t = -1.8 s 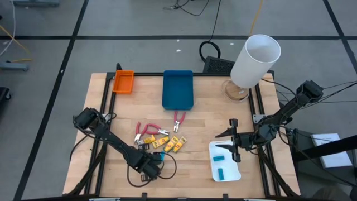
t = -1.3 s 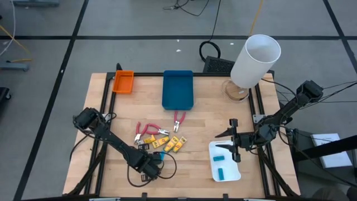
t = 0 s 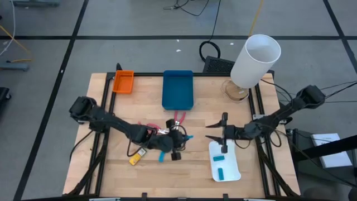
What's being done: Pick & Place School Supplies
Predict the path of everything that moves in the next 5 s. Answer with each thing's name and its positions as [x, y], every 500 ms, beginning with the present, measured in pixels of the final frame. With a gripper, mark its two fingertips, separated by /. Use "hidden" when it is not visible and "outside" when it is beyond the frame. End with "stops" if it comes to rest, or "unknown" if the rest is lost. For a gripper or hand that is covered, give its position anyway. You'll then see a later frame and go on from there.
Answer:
teal eraser: [189, 137] [191, 135] [194, 136] [194, 135] [196, 133] [203, 124] [203, 124] [203, 124] hidden hidden hidden
robot's left gripper: [189, 137]/[189, 139] [192, 134]/[192, 136] [194, 135]/[195, 137] [195, 135]/[195, 137] [194, 134]/[195, 138] [194, 139]/[195, 142] [199, 131]/[200, 134] [201, 126]/[201, 129] [191, 123]/[192, 127] [186, 126]/[186, 130] [185, 127]/[186, 130]
robot's right gripper: [205, 135]/[206, 128] [199, 137]/[199, 127] [194, 140]/[193, 131] [193, 137]/[193, 130] [193, 136]/[193, 133] [196, 136]/[196, 136] [203, 135]/[202, 130] [206, 125]/[208, 120] [202, 126]/[206, 120] [202, 127]/[206, 123] [203, 128]/[205, 125]

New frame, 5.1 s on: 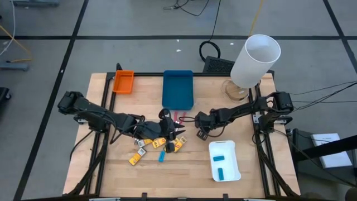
teal eraser: hidden hidden [207, 140] [226, 159] [226, 160] stops
robot's left gripper: [185, 127]/[186, 130] [185, 127]/[186, 130] [184, 127]/[184, 131] [183, 127]/[184, 131] [183, 128]/[184, 132] [180, 138]/[181, 142] [175, 157]/[175, 161] [166, 164]/[167, 167] [160, 151]/[161, 154] stops
robot's right gripper: [203, 128]/[204, 126] [202, 129]/[202, 128] [208, 141]/[208, 140] [226, 160]/[226, 159] [228, 165]/[228, 162] [224, 168]/[224, 167] [215, 152]/[215, 151] [217, 145]/[217, 145] [227, 138]/[227, 137] [230, 142]/[228, 132] [230, 142]/[227, 133]

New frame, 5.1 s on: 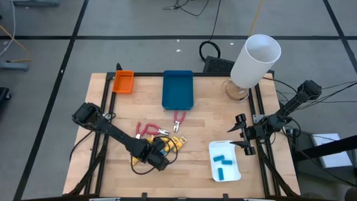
teal eraser: [162, 155] hidden hidden hidden hidden hidden hidden [173, 138] [183, 124] [184, 121] [184, 121]
robot's left gripper: [159, 153]/[161, 155] [158, 154]/[160, 157] [156, 152]/[165, 159] [151, 155]/[159, 160] [149, 156]/[153, 160] [155, 154]/[157, 157] [160, 149]/[161, 153] [168, 133]/[169, 137] [182, 120]/[183, 124] stops
robot's right gripper: [230, 142]/[227, 133] [230, 142]/[227, 133] [230, 142]/[227, 133] [230, 142]/[227, 133] [230, 142]/[227, 133] [230, 142]/[227, 133] [230, 142]/[227, 132] [215, 126]/[216, 119] [199, 127]/[200, 121] [191, 125]/[192, 120] [185, 124]/[187, 119]

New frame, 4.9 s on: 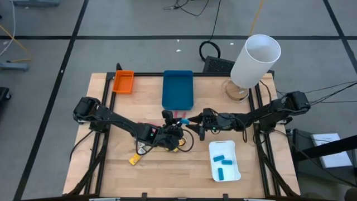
teal eraser: [184, 121] [184, 121] [184, 122] [184, 124] [187, 132] [206, 155] [219, 157] stops
robot's left gripper: [182, 118]/[183, 122] [182, 118]/[182, 122] [182, 118]/[183, 122] [184, 123]/[186, 132] [181, 129]/[182, 146] [170, 129]/[169, 146] [165, 124]/[164, 139] stops
robot's right gripper: [186, 124]/[187, 119] [185, 123]/[186, 120] [186, 122]/[186, 121] [186, 123]/[186, 123] [188, 130]/[187, 129] [210, 155]/[210, 154] [224, 153]/[224, 153] [222, 153]/[222, 152] [221, 155]/[221, 152] [221, 160]/[218, 155] [226, 156]/[223, 151]

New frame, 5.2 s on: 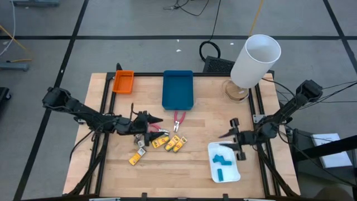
pink-handled pliers: [140, 132] [140, 132] [140, 132] [140, 132] [140, 132] [140, 132] [140, 132] [144, 131] [155, 125] [169, 112] [178, 99]
robot's left gripper: [164, 121]/[166, 133] [164, 124]/[167, 134] [147, 124]/[155, 131] [130, 125]/[142, 130] [128, 125]/[140, 129] [134, 125]/[141, 127] [138, 126]/[142, 127] [140, 123]/[142, 123] [153, 116]/[154, 117] [175, 107]/[176, 108] [179, 84]/[180, 84]
robot's right gripper: [220, 145]/[219, 140] [215, 140]/[214, 130] stops

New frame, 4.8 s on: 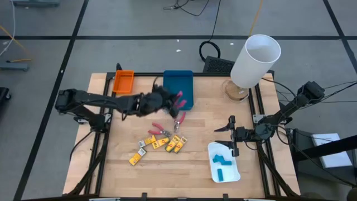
pink-handled pliers: [178, 103] [178, 93] [178, 85] [180, 86] [181, 88] [184, 94] stops
robot's left gripper: [179, 94]/[180, 95] [180, 77]/[181, 78] [177, 78]/[179, 79] [177, 79]/[179, 80] [178, 81]/[181, 82] [176, 81]/[184, 84] [174, 86]/[181, 94] [164, 120]/[166, 131] [158, 126]/[159, 137] [153, 120]/[155, 132] [147, 110]/[150, 122]

